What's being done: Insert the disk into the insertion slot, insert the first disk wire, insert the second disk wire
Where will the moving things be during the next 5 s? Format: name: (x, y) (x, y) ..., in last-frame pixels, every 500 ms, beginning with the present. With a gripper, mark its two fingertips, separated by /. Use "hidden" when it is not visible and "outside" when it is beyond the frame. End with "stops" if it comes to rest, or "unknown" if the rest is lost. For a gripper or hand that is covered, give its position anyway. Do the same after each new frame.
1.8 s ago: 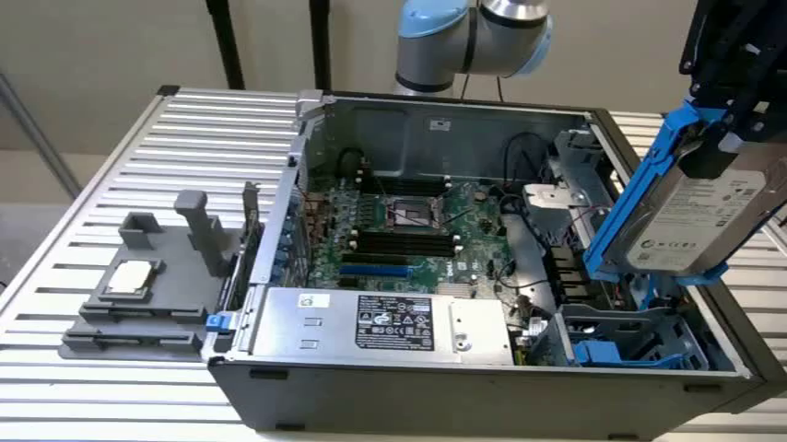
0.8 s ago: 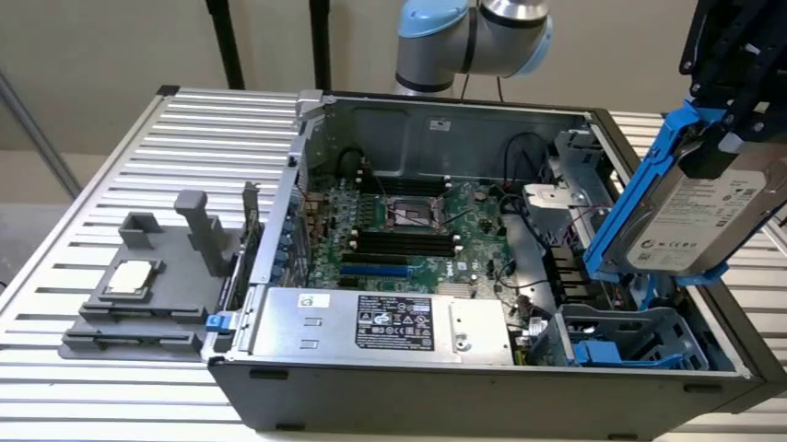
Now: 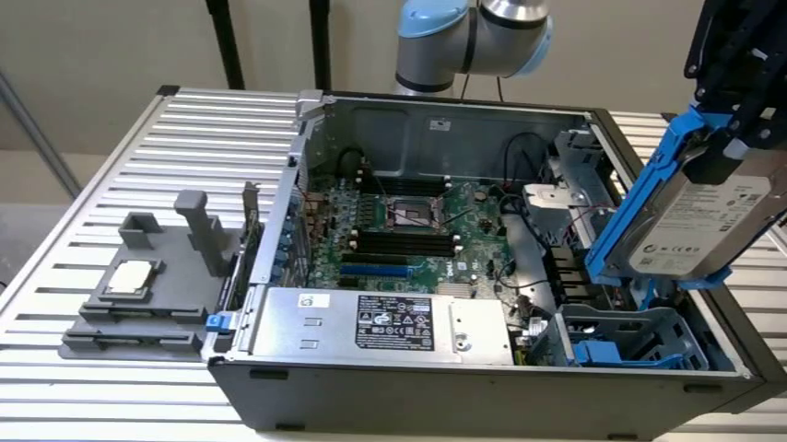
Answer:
hard disk in blue caddy: (700, 207) (707, 225) (706, 239) (701, 252) (692, 259) (685, 264) (681, 268) (679, 270) stops
gripper: (677, 120)/(693, 139) (686, 133)/(702, 153) (691, 150)/(707, 172) (685, 157)/(700, 179) (677, 163)/(692, 185) (671, 168)/(686, 190) (666, 172)/(681, 193) stops

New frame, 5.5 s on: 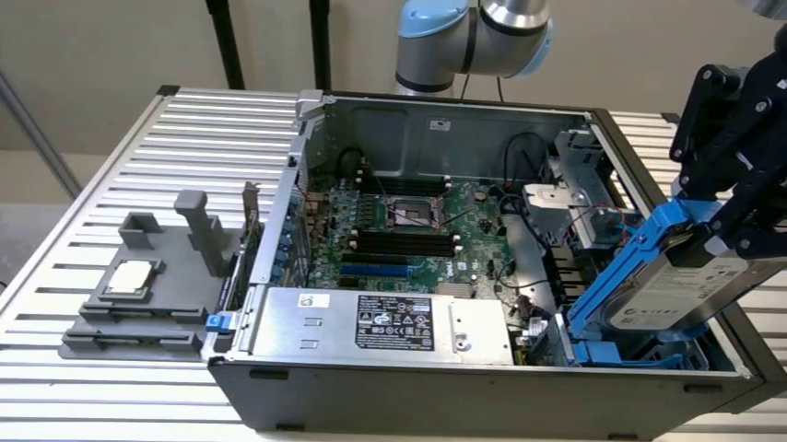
hard disk in blue caddy: (675, 274) (673, 275) (671, 277) (670, 277) (669, 278) (668, 278) (668, 280) (668, 282) (666, 283) (664, 285) (661, 287)
gripper: (662, 177)/(676, 198) (660, 178)/(674, 199) (658, 179)/(672, 200) (656, 179)/(670, 200) (655, 180)/(668, 200) (655, 181)/(669, 202) (657, 182)/(671, 203) (658, 184)/(672, 205) (656, 185)/(669, 206) (652, 187)/(666, 208) (648, 190)/(661, 210)

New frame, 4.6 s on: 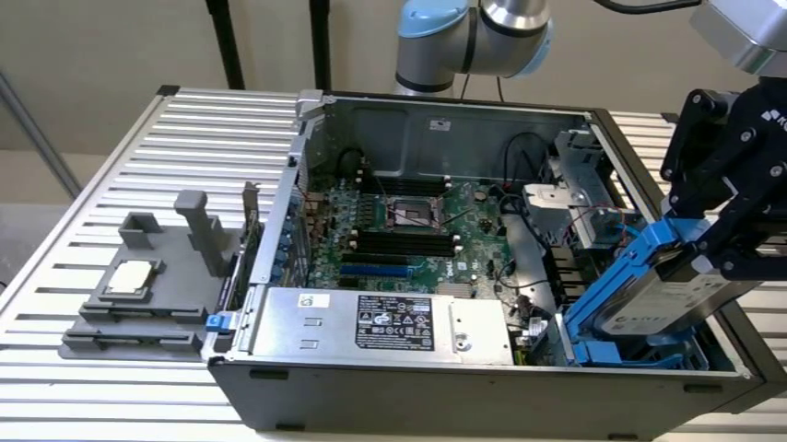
hard disk in blue caddy: (663, 286) (660, 288) (657, 289) (653, 290) (651, 290) (649, 291) (647, 291) (637, 304) (627, 316) (617, 329) (609, 339)
gripper: (651, 188)/(665, 208) (647, 190)/(660, 211) (644, 192)/(657, 212) (640, 192)/(653, 212) (637, 191)/(650, 211) (634, 191)/(647, 211) stops

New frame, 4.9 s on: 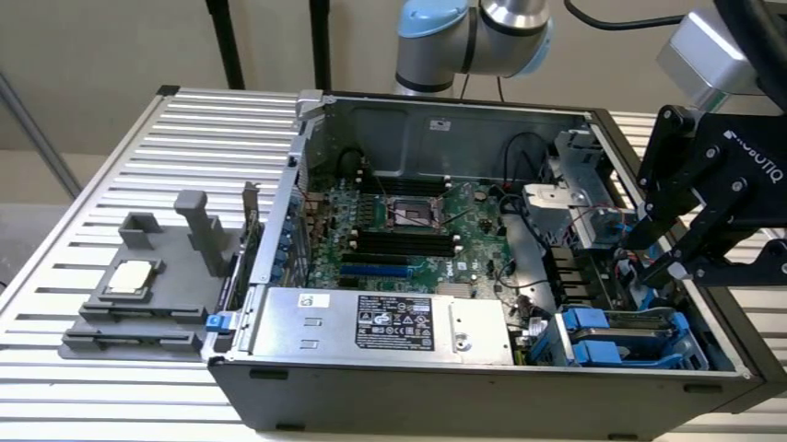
gripper: (630, 188)/(646, 212) (636, 187)/(652, 211) (649, 187)/(665, 211) (660, 190)/(676, 213) (659, 194)/(674, 217) (653, 199)/(668, 221) (647, 204)/(662, 226) (635, 207)/(649, 229) (623, 206)/(637, 227) (619, 200)/(633, 222) (615, 191)/(638, 226)

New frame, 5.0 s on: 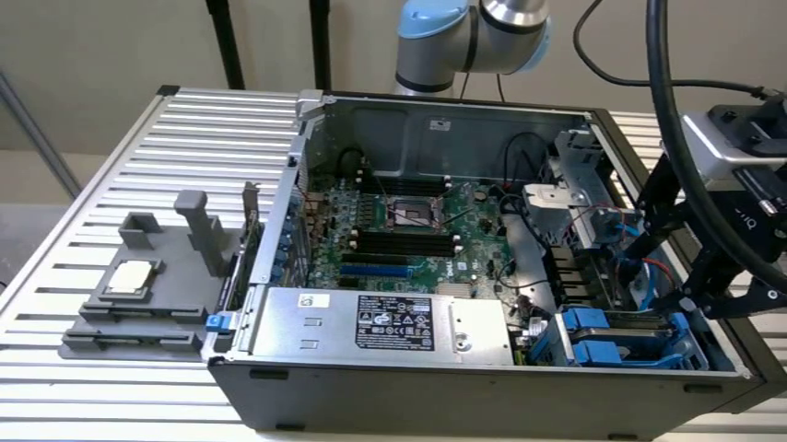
gripper: (615, 191)/(638, 226) (617, 185)/(647, 228) (622, 187)/(651, 230) (627, 192)/(657, 236) (629, 196)/(659, 240) (624, 200)/(654, 244) (618, 201)/(648, 245) (610, 201)/(639, 245) (612, 202)/(641, 247) (619, 211)/(649, 257) (629, 211)/(659, 256)

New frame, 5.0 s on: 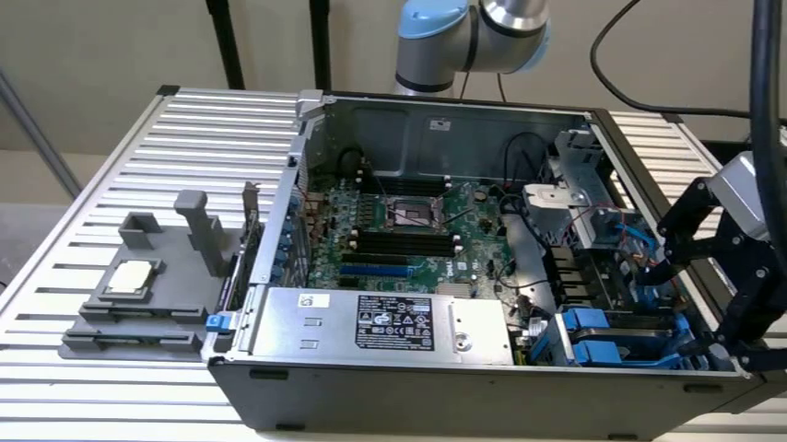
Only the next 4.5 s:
gripper: (629, 211)/(659, 256) (635, 210)/(664, 255) (634, 212)/(661, 253) (637, 219)/(656, 248) (634, 219)/(653, 247) (632, 214)/(650, 243) (631, 212)/(649, 240) (630, 212)/(648, 240) (632, 217)/(643, 234) (632, 217)/(642, 232)

